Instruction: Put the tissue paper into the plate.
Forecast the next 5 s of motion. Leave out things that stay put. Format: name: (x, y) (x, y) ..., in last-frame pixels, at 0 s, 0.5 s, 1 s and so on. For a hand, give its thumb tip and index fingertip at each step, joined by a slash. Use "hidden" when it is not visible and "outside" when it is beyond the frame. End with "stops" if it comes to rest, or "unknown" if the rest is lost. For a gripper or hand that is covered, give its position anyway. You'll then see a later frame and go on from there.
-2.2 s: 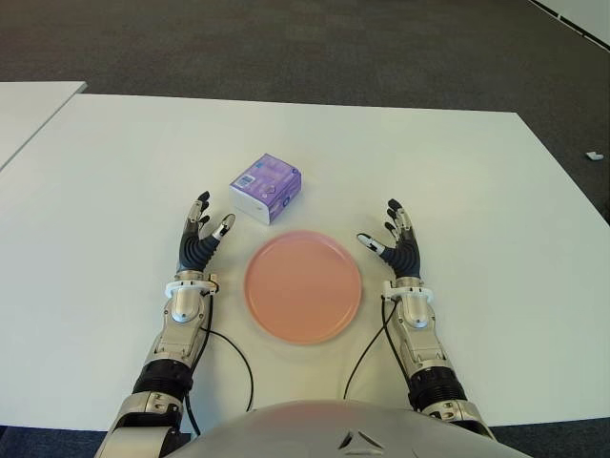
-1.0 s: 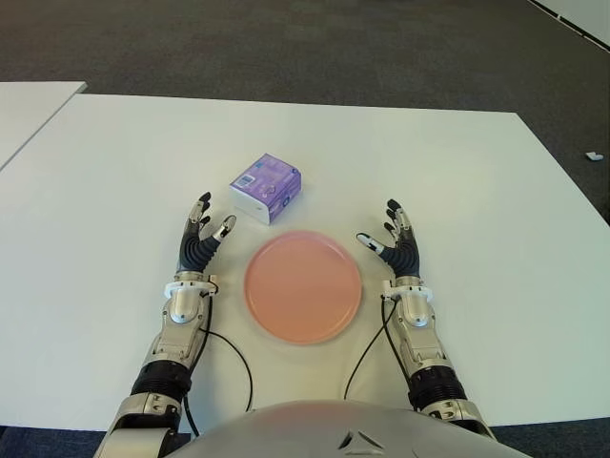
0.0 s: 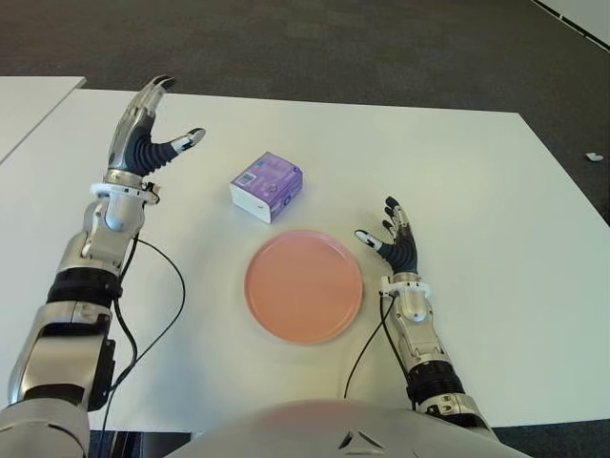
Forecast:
left robot hand: (202, 132)/(173, 81) (231, 136)/(209, 78) (272, 169)/(270, 112) (280, 192)/(291, 140) (279, 200)/(294, 151) (275, 201)/(290, 153) (271, 200)/(285, 153) (267, 193)/(280, 148) (259, 194)/(271, 150) (256, 198)/(269, 154) (254, 201)/(267, 158)

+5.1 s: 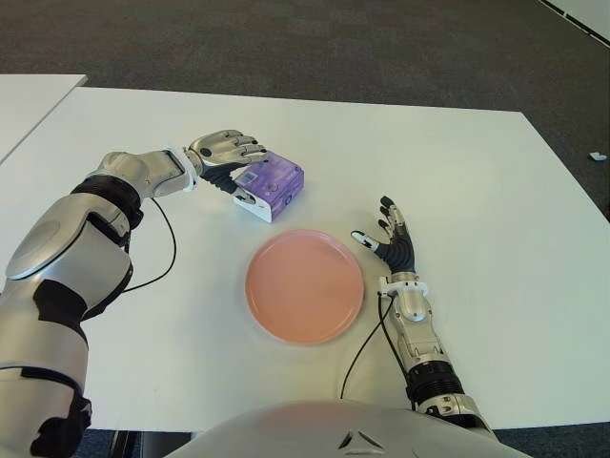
left robot hand: (254, 201)/(267, 159) (254, 203)/(269, 160) (261, 200)/(276, 157) (263, 200)/(279, 156) (265, 200)/(281, 157) (267, 205)/(282, 163) (266, 207)/(280, 165) (265, 208)/(278, 168) (264, 209)/(277, 169) stops

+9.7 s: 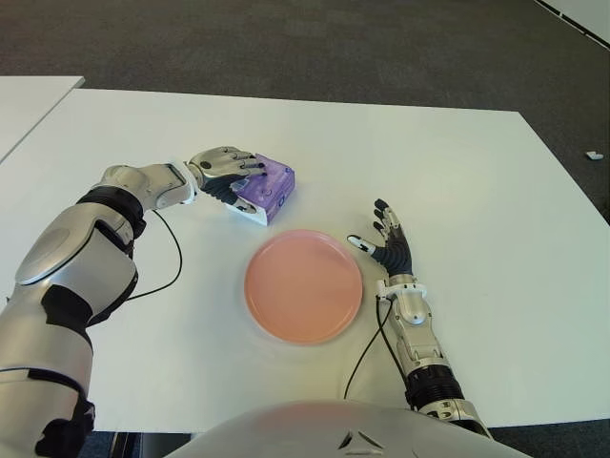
left robot hand: (254, 211)/(266, 173) (254, 212)/(266, 175) (254, 213)/(266, 176) (256, 213)/(268, 175) (259, 211)/(271, 173) (265, 209)/(278, 169) (270, 211)/(283, 171) (272, 223)/(285, 182) stops
right robot hand: (349, 238)/(377, 201) (350, 238)/(377, 201) (350, 238)/(378, 201) (350, 238)/(378, 201) (350, 238)/(377, 201) (349, 239)/(375, 203) (348, 242)/(373, 204) (343, 248)/(368, 207) (342, 252)/(367, 211) stops

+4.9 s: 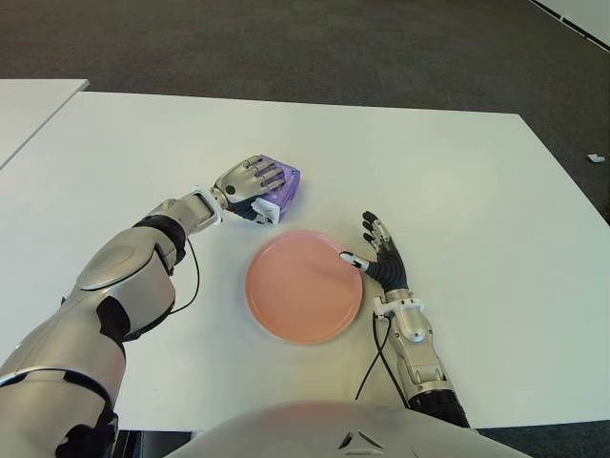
purple tissue pack: (269, 189) (266, 190) (266, 191) (266, 192) (267, 192) (272, 186) (298, 162) (315, 167) (320, 217) (321, 242) (321, 249)
left robot hand: (271, 222)/(284, 182) (269, 221)/(279, 180) (272, 219)/(278, 180) (276, 217)/(279, 179) (278, 215)/(279, 177) (283, 210)/(283, 169) (304, 189)/(300, 137) (318, 196)/(316, 139) (319, 244)/(330, 191) (318, 271)/(335, 220) (315, 279)/(335, 231)
right robot hand: (341, 255)/(365, 214) (341, 255)/(365, 214) (342, 254)/(366, 213) (344, 252)/(368, 212) (344, 250)/(368, 210) (344, 248)/(367, 209) (343, 246)/(366, 206) stops

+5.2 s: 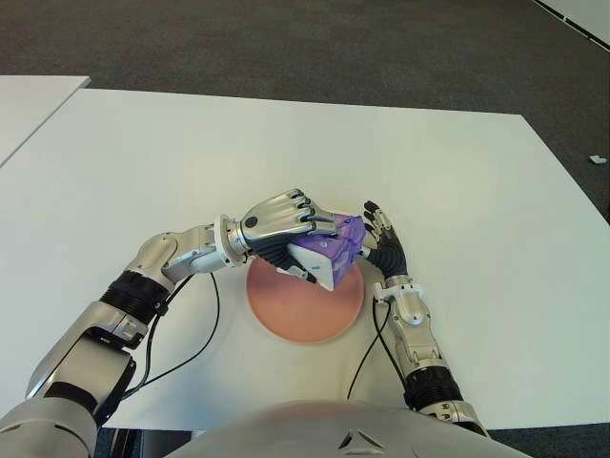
purple tissue pack: (321, 250) (319, 251) (316, 252) (308, 253) (301, 257) (303, 262) (306, 268) (308, 270) (307, 266) (304, 262) (300, 258)
left robot hand: (315, 281)/(335, 234) (312, 282)/(332, 237) (303, 282)/(325, 238) (291, 283)/(315, 238) (282, 286)/(309, 242) (281, 292)/(309, 249) (282, 304)/(312, 261) (285, 313)/(317, 266) (284, 311)/(316, 263) (279, 294)/(313, 237) (271, 266)/(311, 197)

